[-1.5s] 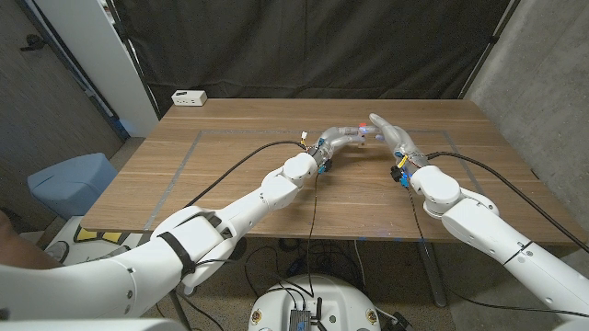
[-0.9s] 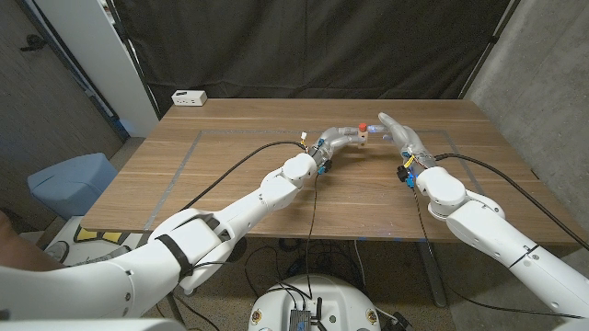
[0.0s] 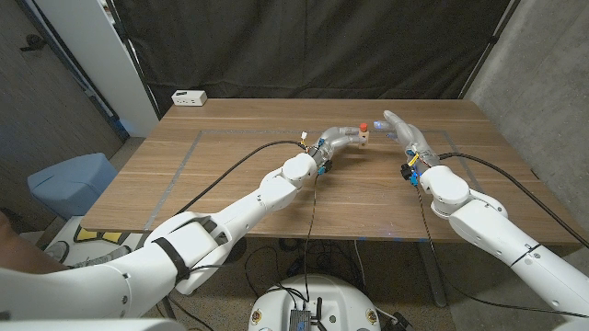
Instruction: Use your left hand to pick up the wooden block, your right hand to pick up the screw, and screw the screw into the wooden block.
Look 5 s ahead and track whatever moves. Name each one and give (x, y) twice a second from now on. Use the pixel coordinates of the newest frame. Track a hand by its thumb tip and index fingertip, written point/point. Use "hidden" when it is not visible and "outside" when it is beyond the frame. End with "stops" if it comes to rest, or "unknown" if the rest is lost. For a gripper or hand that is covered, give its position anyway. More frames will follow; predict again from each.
right robot hand: (387, 135)/(375, 124) (387, 134)/(374, 122) (385, 133)/(372, 121) (383, 133)/(370, 121) (381, 134)/(368, 122) (379, 134)/(365, 122) (381, 135)/(366, 124) (382, 136)/(367, 126) (383, 138)/(366, 129) stops

